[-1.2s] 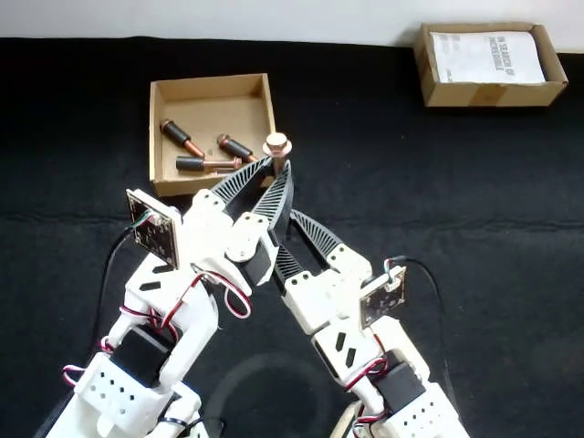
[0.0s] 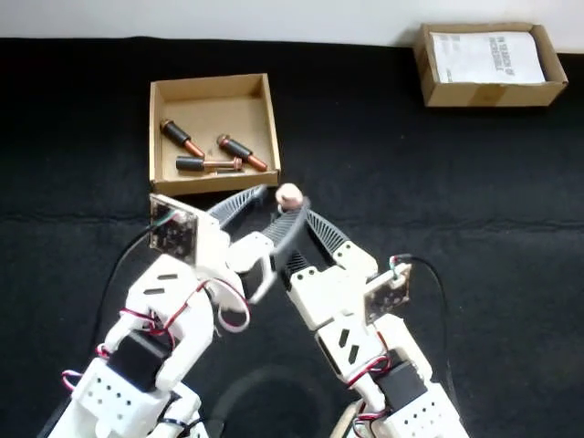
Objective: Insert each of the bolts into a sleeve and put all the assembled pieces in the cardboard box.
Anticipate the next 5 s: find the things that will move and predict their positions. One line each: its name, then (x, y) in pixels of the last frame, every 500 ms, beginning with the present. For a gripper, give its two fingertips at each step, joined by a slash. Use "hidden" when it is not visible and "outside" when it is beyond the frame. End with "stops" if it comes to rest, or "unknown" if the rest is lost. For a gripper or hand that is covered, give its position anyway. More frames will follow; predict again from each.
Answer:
copper bolt: (288, 211) (311, 209) (336, 183) (324, 140) (281, 143) hidden hidden (227, 162) stops
black sleeve: (287, 218) (311, 210) (336, 184) (324, 140) (281, 143) hidden hidden (220, 161) stops
left gripper: (266, 186)/(307, 200) (249, 215)/(300, 235) (224, 234)/(237, 239) (208, 221)/(213, 222) (157, 205)/(162, 206) (129, 232)/(134, 232) (129, 232)/(134, 232) (129, 232)/(134, 232) (129, 232)/(134, 232) (129, 232)/(134, 232) (133, 248)/(138, 248)
right gripper: (273, 216)/(297, 207) (296, 203)/(322, 197) (320, 179)/(347, 175) (307, 139)/(334, 137) (265, 147)/(285, 139) (232, 141)/(245, 129) (216, 164)/(224, 152) (210, 147)/(226, 129) (239, 93)/(260, 84) (325, 104)/(348, 96) (407, 192)/(424, 188)

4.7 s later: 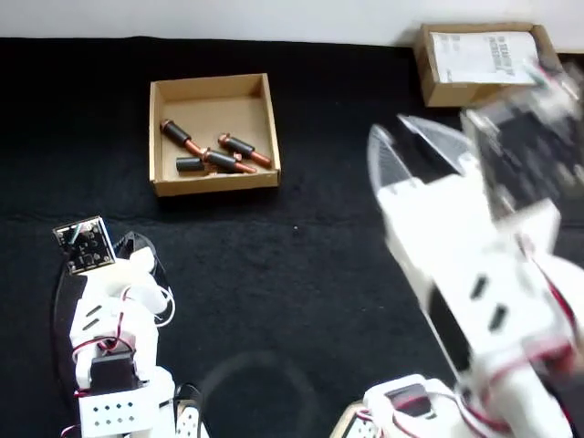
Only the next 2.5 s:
left gripper: (129, 233)/(134, 233) (135, 258)/(141, 258) (135, 286)/(141, 286) (139, 294)/(144, 294) (147, 311)/(153, 311) (148, 314)/(153, 314)
right gripper: (375, 126)/(399, 116) (429, 236)/(442, 236) (415, 269)/(422, 268) (371, 292)/(378, 291) (363, 307)/(369, 305) (363, 309)/(370, 308)

